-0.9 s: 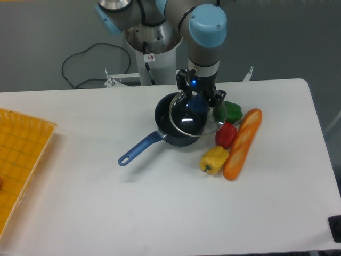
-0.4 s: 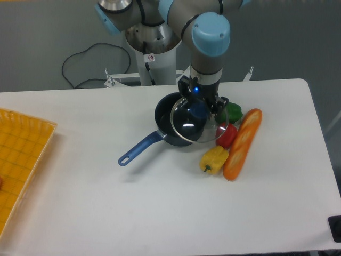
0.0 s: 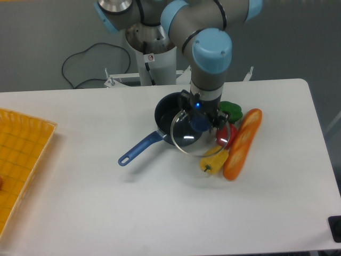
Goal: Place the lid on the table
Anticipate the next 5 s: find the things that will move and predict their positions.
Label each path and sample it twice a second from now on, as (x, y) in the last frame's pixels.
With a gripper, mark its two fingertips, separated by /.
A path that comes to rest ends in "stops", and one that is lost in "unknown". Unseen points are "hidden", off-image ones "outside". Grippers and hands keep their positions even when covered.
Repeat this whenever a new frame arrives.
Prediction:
glass lid with blue knob: (200, 132) (196, 151) (188, 169) (185, 179) (177, 183) (172, 186) (169, 186) (169, 187) (168, 188) (170, 189) (171, 189)
gripper: (206, 128)/(195, 123) (201, 148)/(190, 143) (193, 165)/(182, 160) (192, 174)/(181, 169) (181, 180)/(170, 175) (177, 182)/(166, 177) (176, 181)/(165, 177) (175, 182)/(165, 177) (174, 184)/(164, 179) (175, 185)/(165, 181) (177, 186)/(166, 181)

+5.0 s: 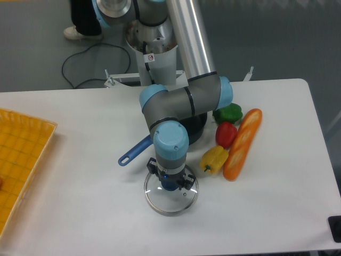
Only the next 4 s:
gripper: (177, 186)/(166, 181) (176, 186)/(166, 181) (176, 186)/(166, 182) (176, 187)/(166, 182) (177, 188)/(165, 182) (181, 189)/(162, 180) (184, 189)/(159, 178) (188, 184)/(161, 172) (199, 166)/(171, 154)

